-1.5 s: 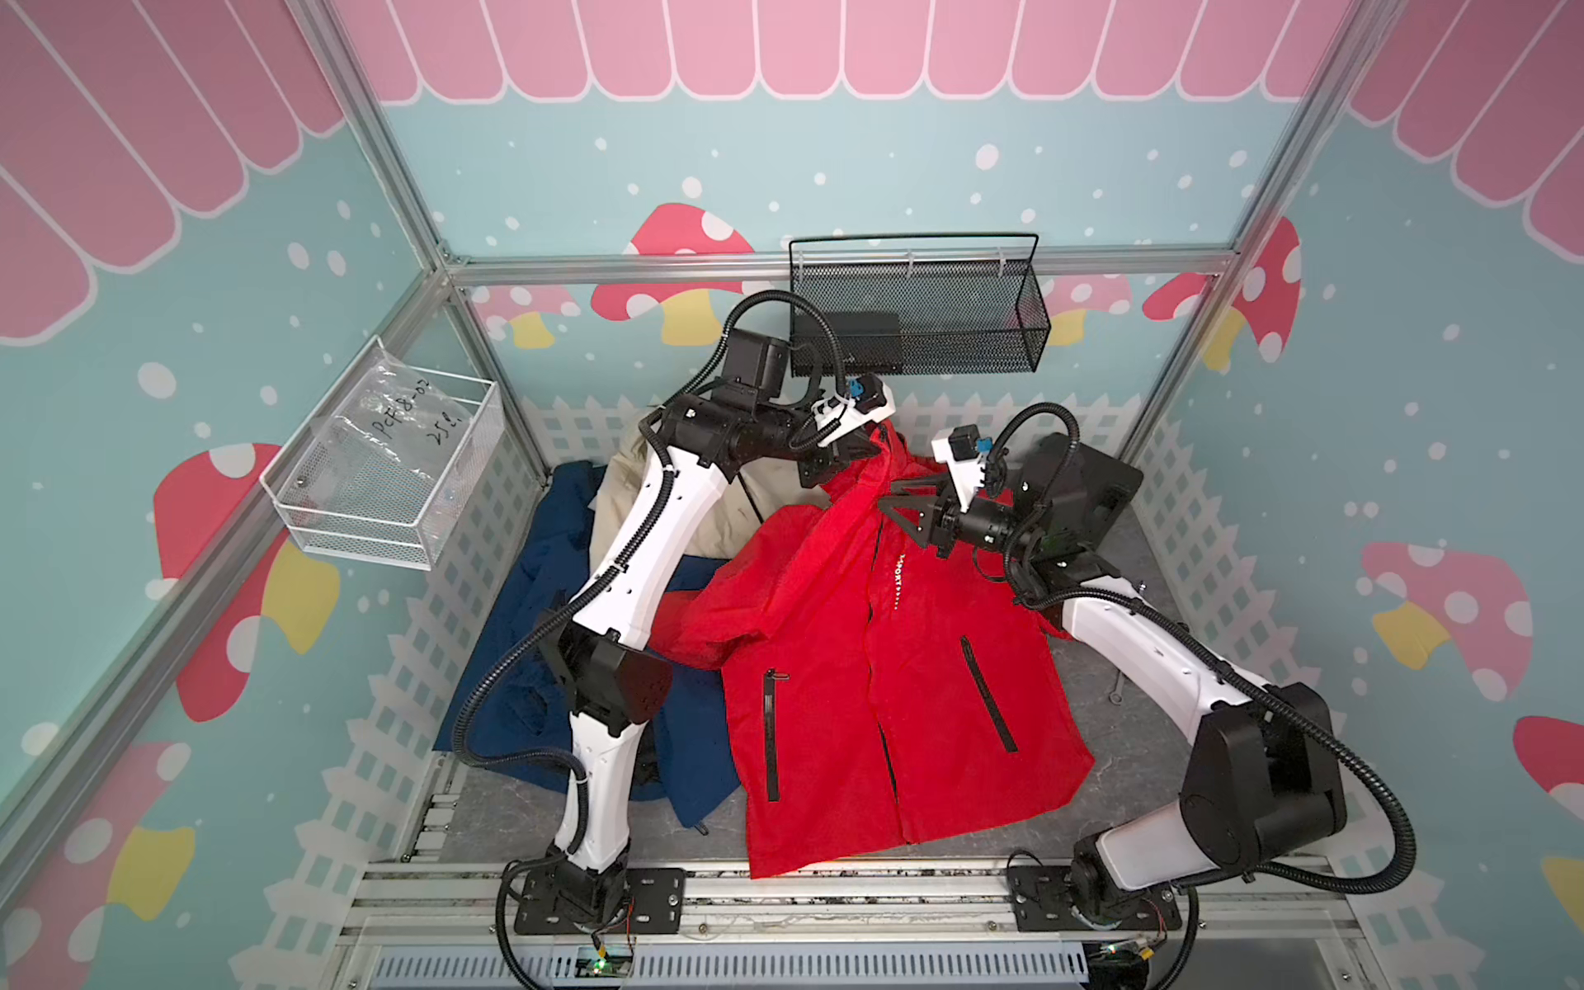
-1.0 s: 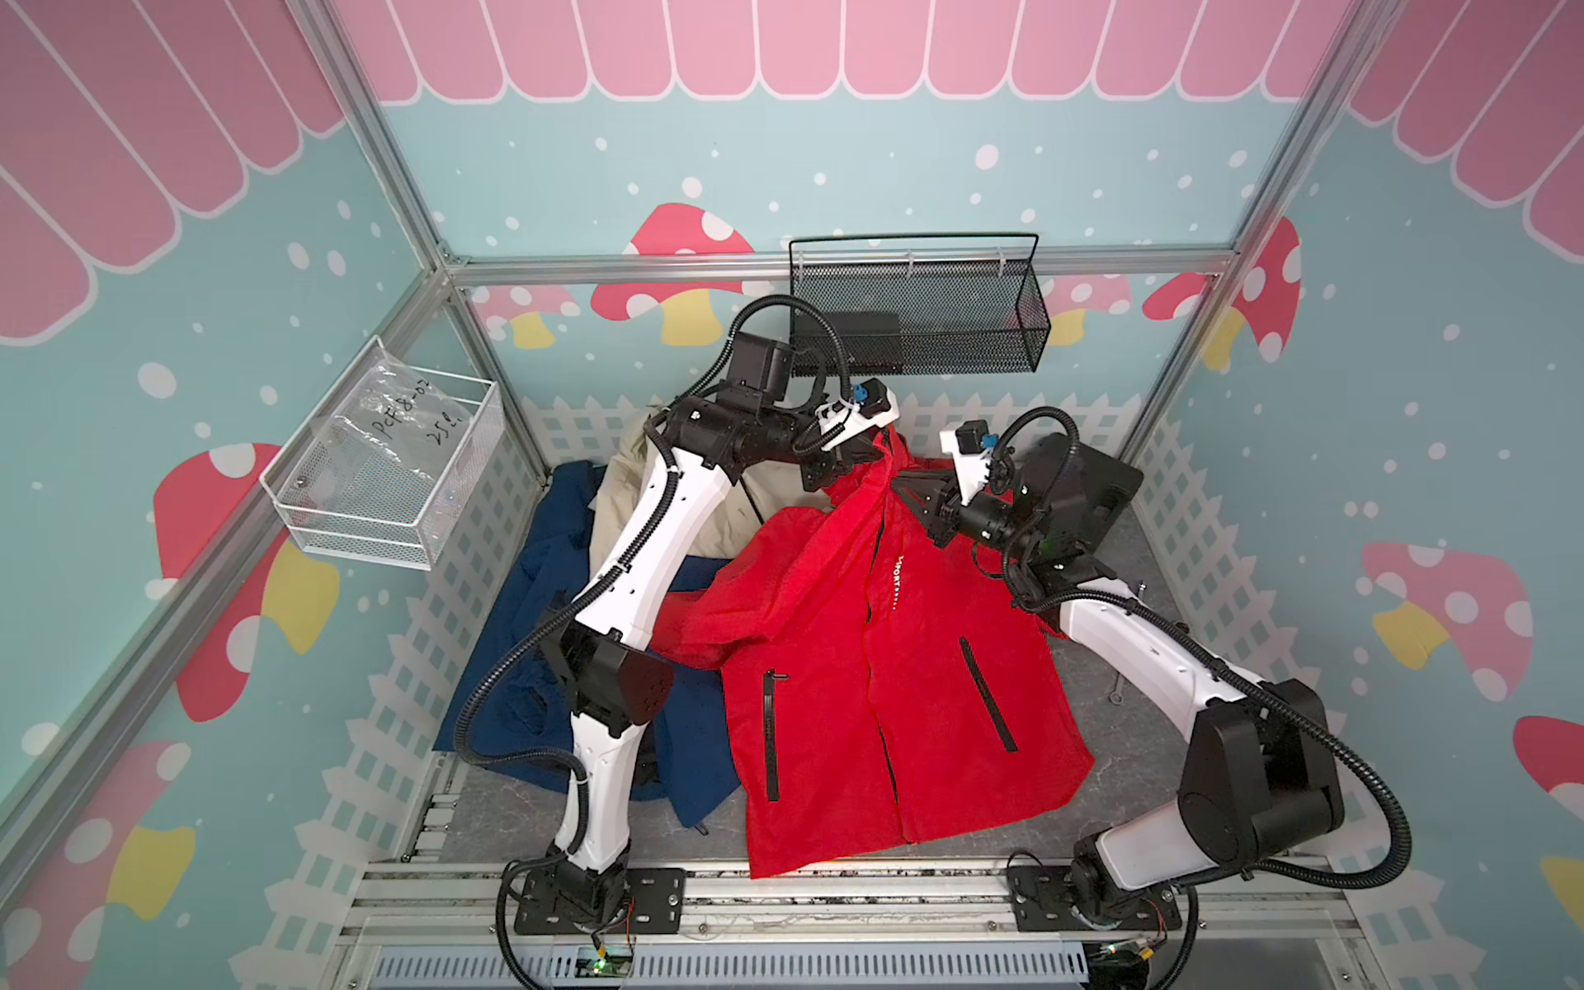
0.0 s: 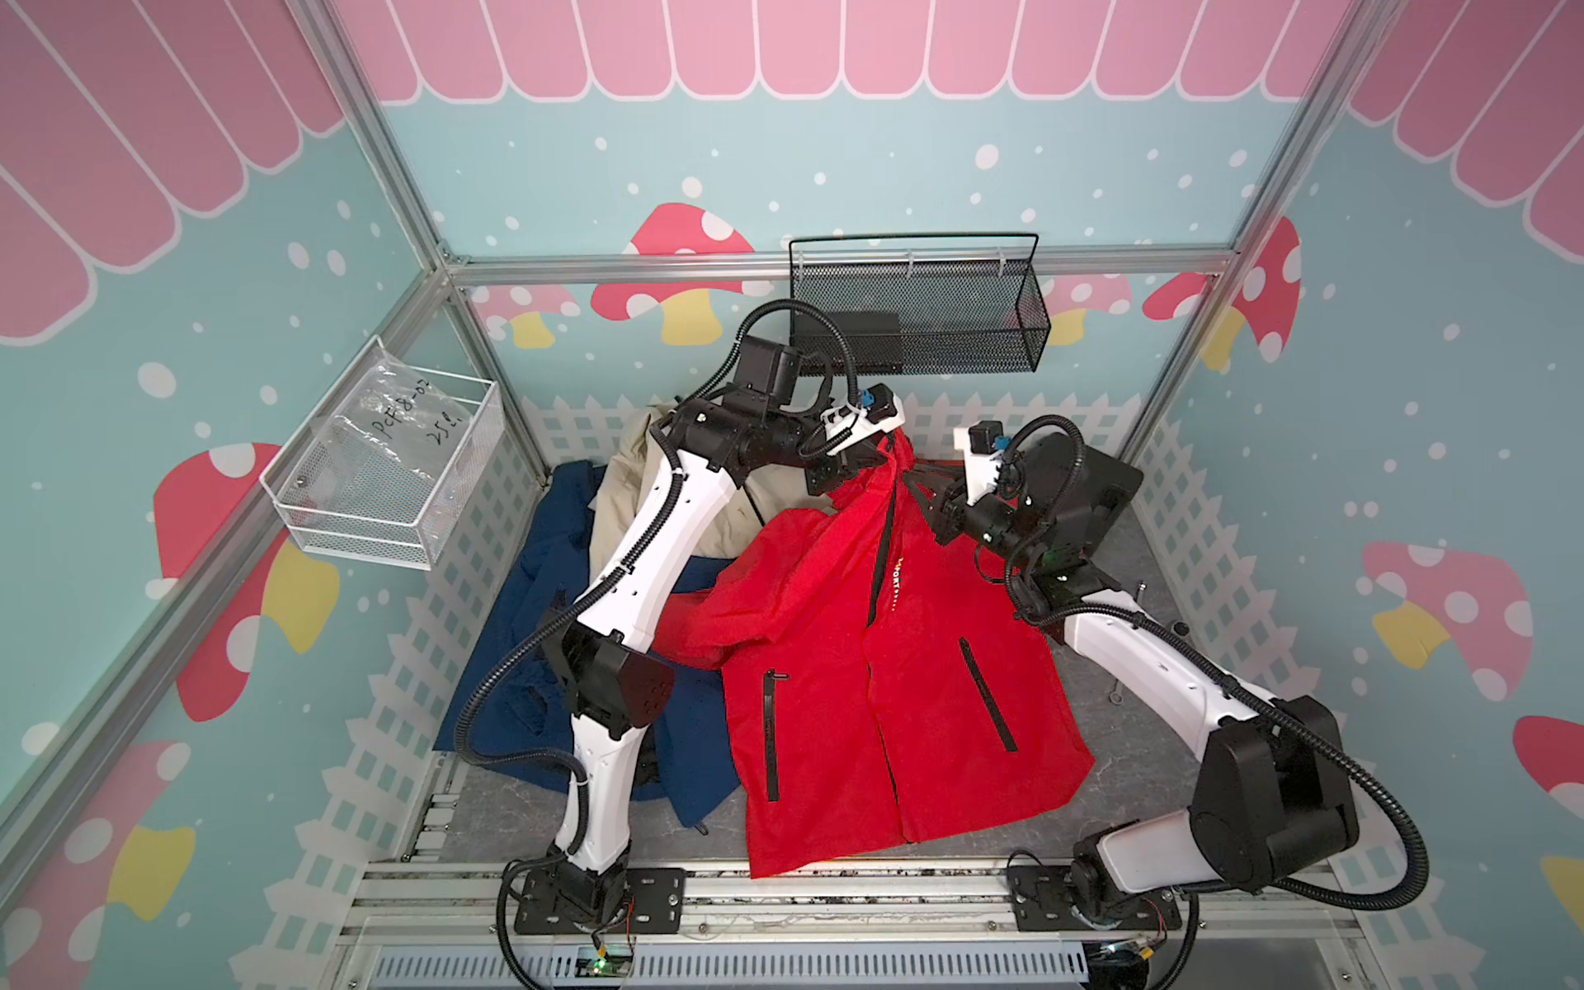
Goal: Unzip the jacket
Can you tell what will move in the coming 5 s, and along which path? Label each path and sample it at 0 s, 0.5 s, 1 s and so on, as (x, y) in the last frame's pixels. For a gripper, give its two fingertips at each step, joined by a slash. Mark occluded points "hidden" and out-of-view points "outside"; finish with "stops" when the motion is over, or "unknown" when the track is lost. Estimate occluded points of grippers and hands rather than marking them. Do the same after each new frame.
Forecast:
robot's left gripper: (883, 459)/(884, 460) (888, 461)/(888, 462) (849, 435)/(860, 464) (854, 420)/(872, 463) (867, 426)/(878, 471) (869, 456)/(874, 482) (865, 482)/(865, 486) (871, 483)/(871, 484) (862, 472)/(862, 473) (878, 475)/(879, 477) (875, 476)/(876, 477)
robot's right gripper: (905, 473)/(916, 467) (904, 469)/(906, 468) (904, 466)/(906, 464) (901, 469)/(902, 468) (894, 476)/(895, 474) (891, 480)/(893, 478) (892, 488)/(893, 487) (908, 483)/(909, 481) (913, 488)/(922, 474) (899, 490)/(913, 464) (874, 484)/(885, 469)

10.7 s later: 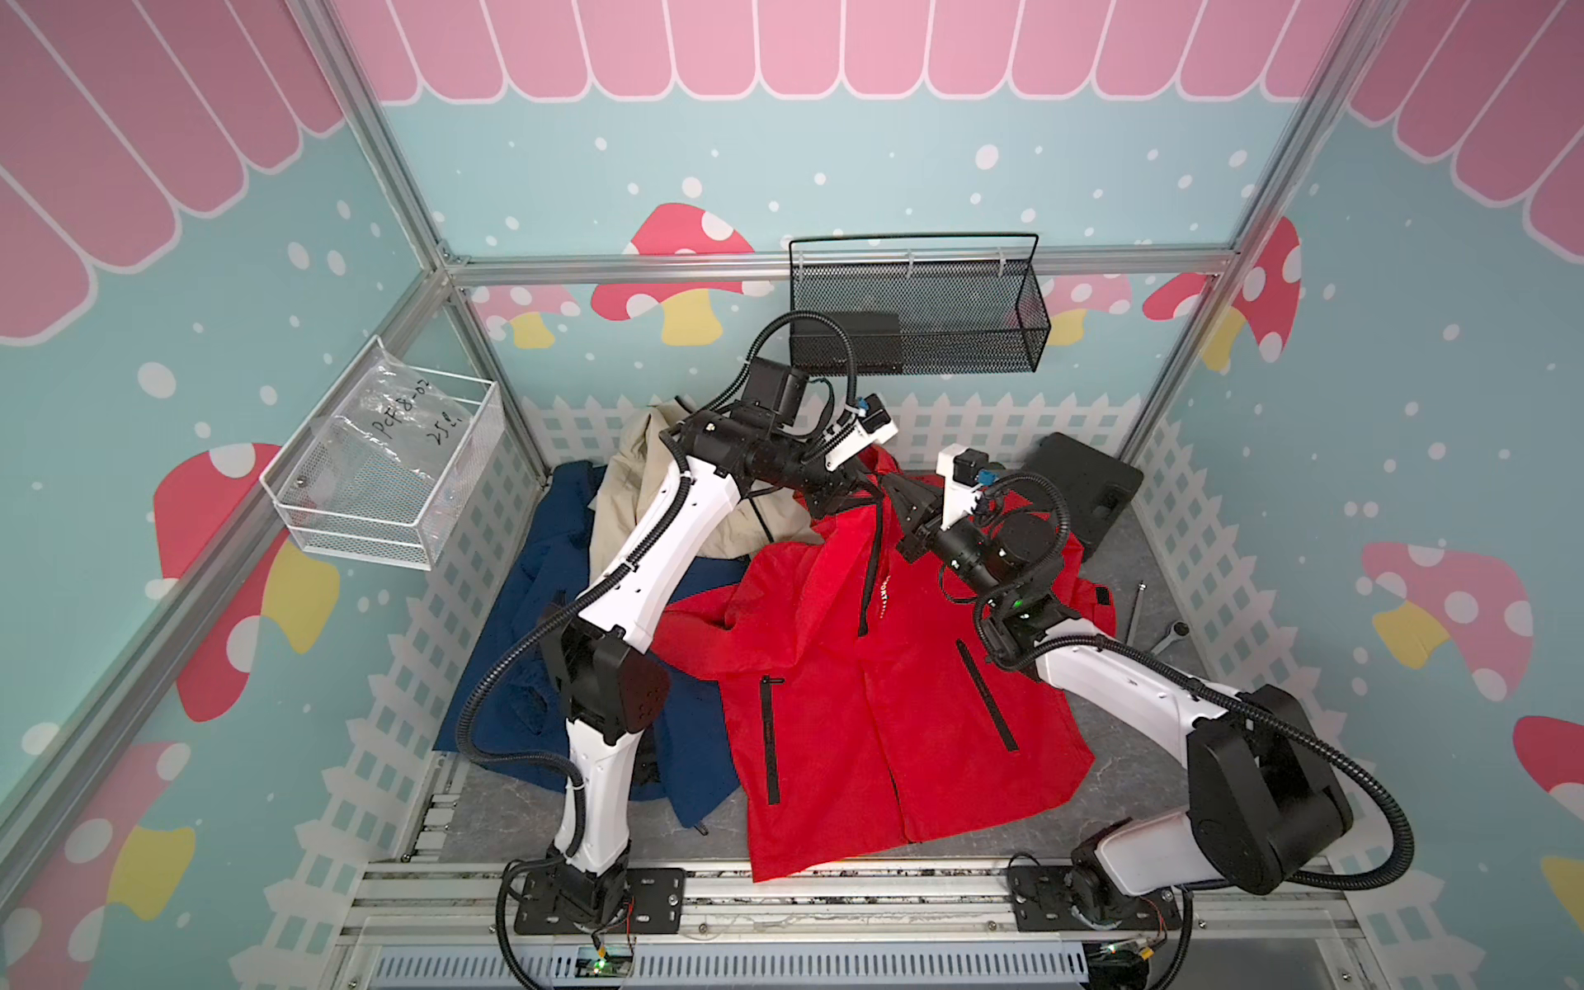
robot's left gripper: (873, 483)/(880, 498) (867, 477)/(874, 493) (870, 484)/(870, 485) (869, 468)/(869, 469) (867, 453)/(868, 454) (847, 442)/(866, 465) (853, 481)/(865, 508) (859, 501)/(869, 525) (861, 513)/(864, 521) (864, 501)/(865, 501) (867, 487)/(867, 488)
robot's right gripper: (886, 477)/(888, 476) (883, 480)/(885, 479) (883, 480)/(885, 479) (886, 475)/(888, 474) (888, 482)/(890, 481) (884, 501)/(886, 500) (876, 508)/(878, 506) (873, 509)/(874, 507) (872, 509)/(874, 508) (879, 498)/(880, 496) (888, 494)/(889, 493)

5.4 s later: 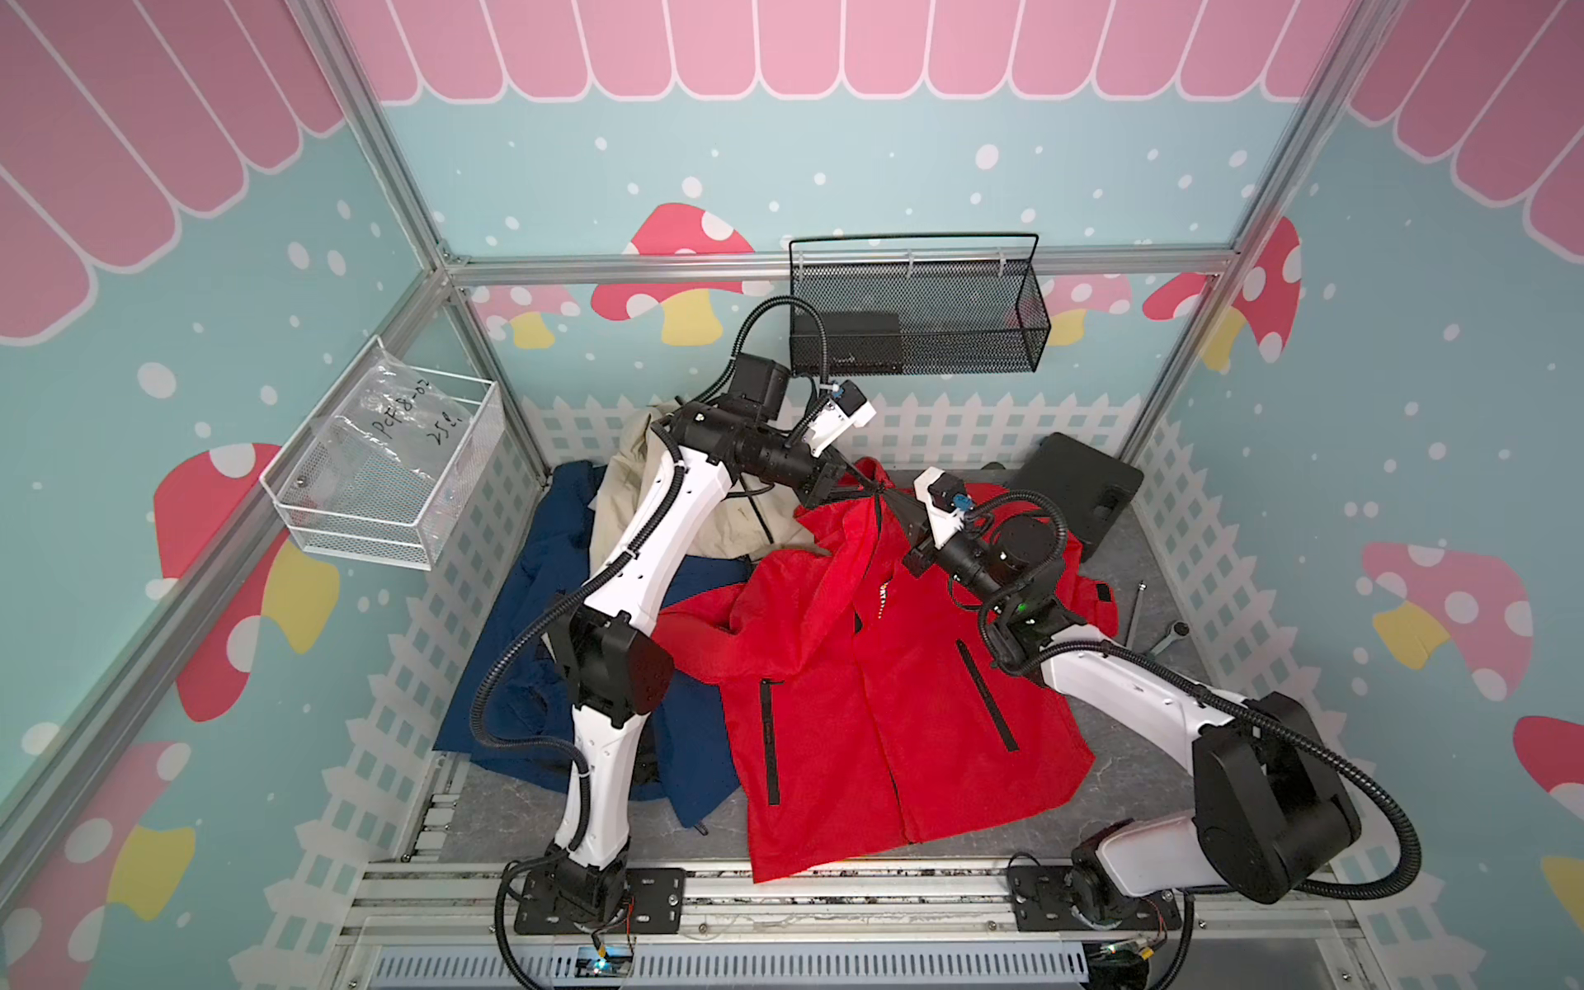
robot's right gripper: (887, 493)/(888, 492) (871, 502)/(880, 492) (875, 509)/(892, 488) (860, 529)/(874, 507) (879, 506)/(891, 495) (867, 534)/(879, 517) (868, 511)/(884, 494) (879, 501)/(889, 493) (880, 488)/(885, 484) (883, 484)/(885, 483) (891, 476)/(892, 475)

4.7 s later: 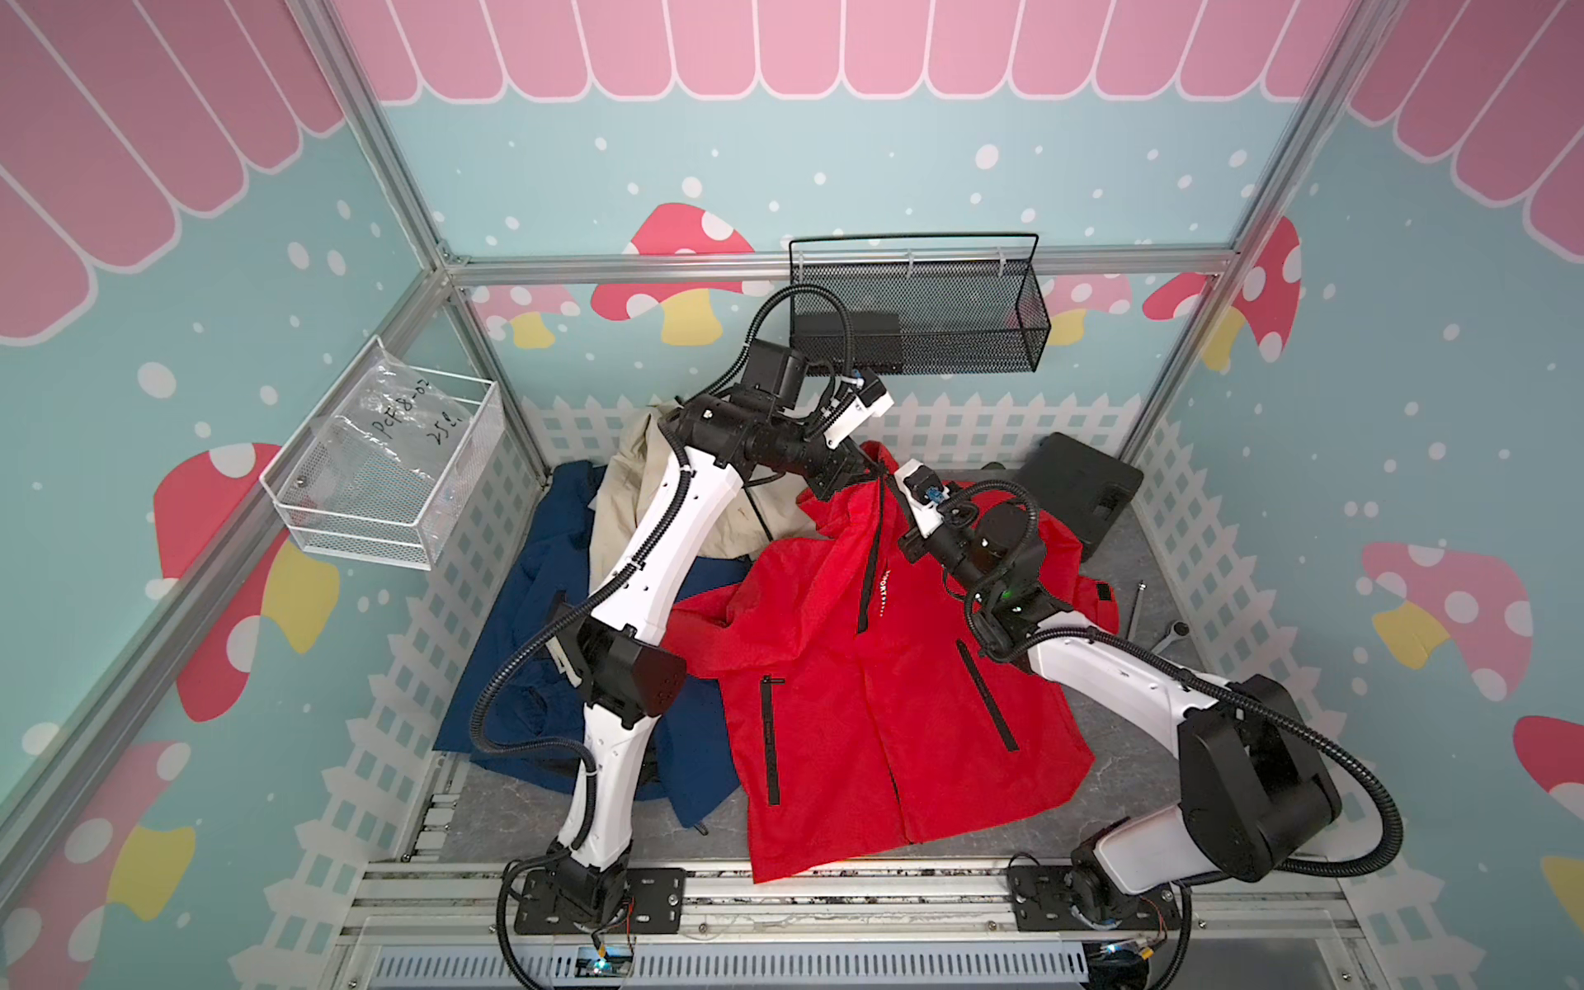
red jacket: (881, 663) (881, 663) (881, 663) (881, 662) (880, 658) (874, 646) (865, 627) (862, 619) stops
robot's left gripper: (874, 471)/(874, 472) (878, 465)/(878, 465) (870, 468)/(870, 469) (856, 449)/(856, 450) (858, 438)/(859, 438) (854, 411)/(854, 411) (843, 375)/(844, 375) (831, 362)/(831, 363) (830, 356)/(831, 356) stops
robot's right gripper: (889, 480)/(890, 479) (891, 478)/(892, 476) (878, 492)/(880, 490) (878, 504)/(879, 502) (877, 497)/(878, 495) (864, 528)/(865, 526) (871, 560)/(872, 559) (877, 587)/(878, 585) (883, 623)/(884, 621) (887, 652)/(888, 650) (885, 668)/(885, 666)

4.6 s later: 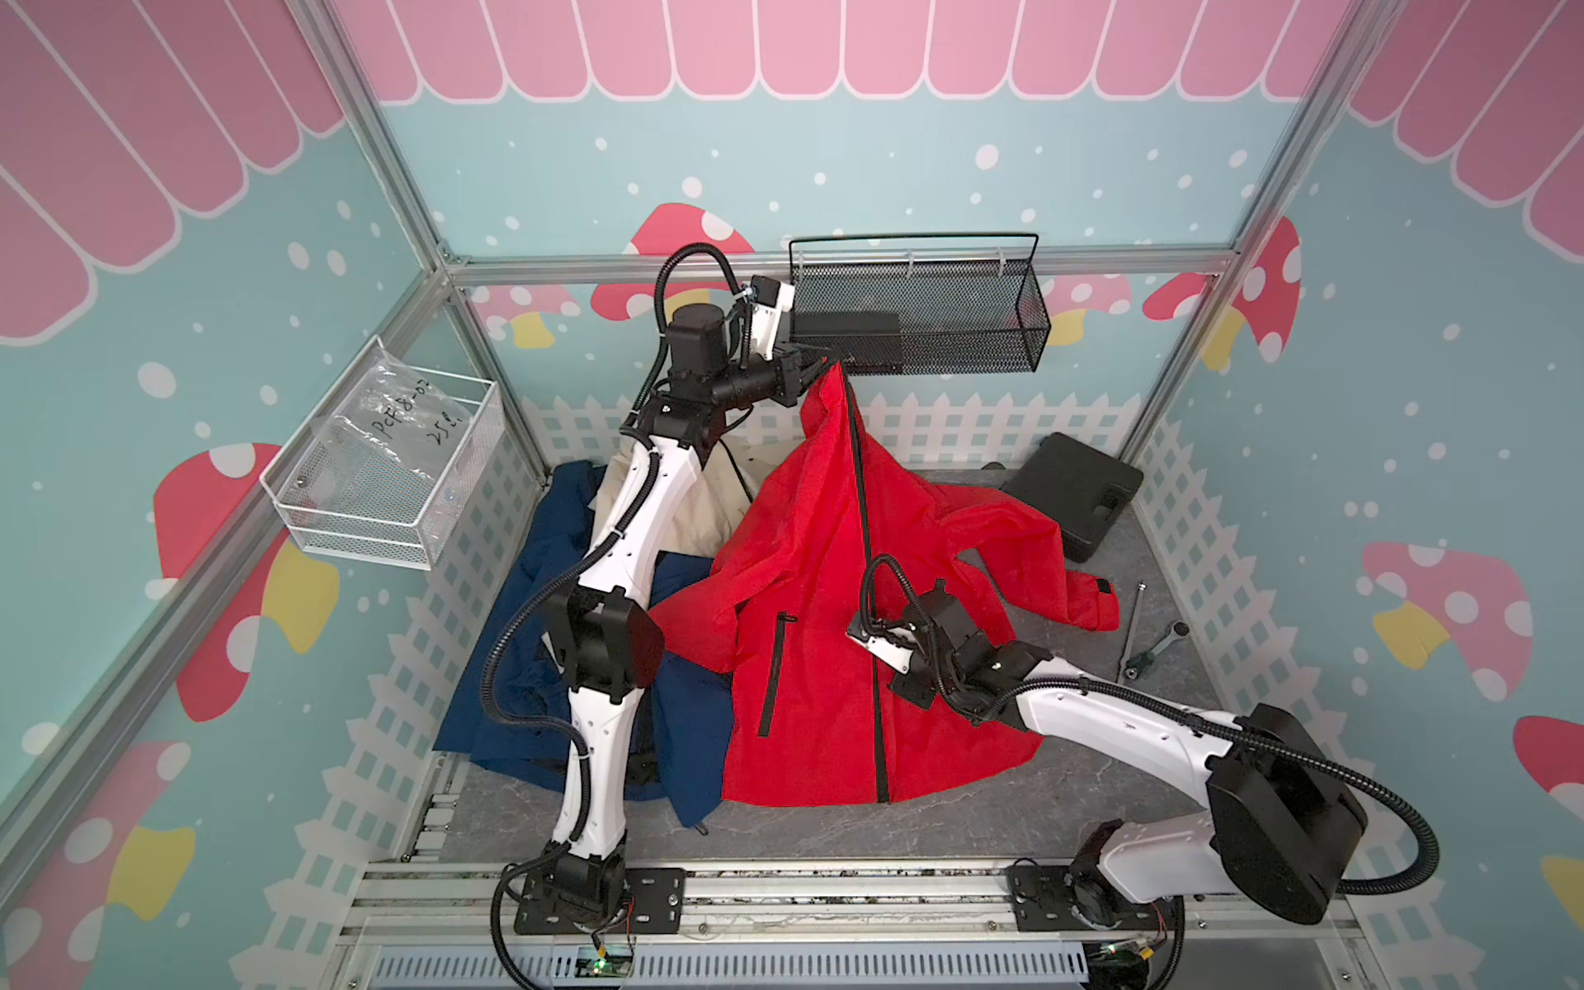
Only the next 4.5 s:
red jacket: (861, 614) (859, 609) (859, 606) (856, 604) (854, 599) (849, 592) (841, 584) (841, 587) stops
robot's left gripper: (832, 354)/(832, 354) (824, 346)/(825, 346) (817, 339)/(817, 339) (809, 333)/(809, 333) (784, 327)/(784, 327) (762, 323)/(762, 323) (716, 317)/(716, 317) (703, 355)/(724, 353) (692, 480)/(725, 471) (734, 548)/(778, 552)
robot's right gripper: (888, 656)/(889, 654) (884, 670)/(885, 669) (888, 693)/(889, 691) (887, 710)/(887, 708) (883, 730)/(883, 728) (875, 756)/(875, 754) (881, 770)/(881, 767) (870, 717)/(889, 676) (936, 563)/(973, 553) (929, 561)/(966, 553)

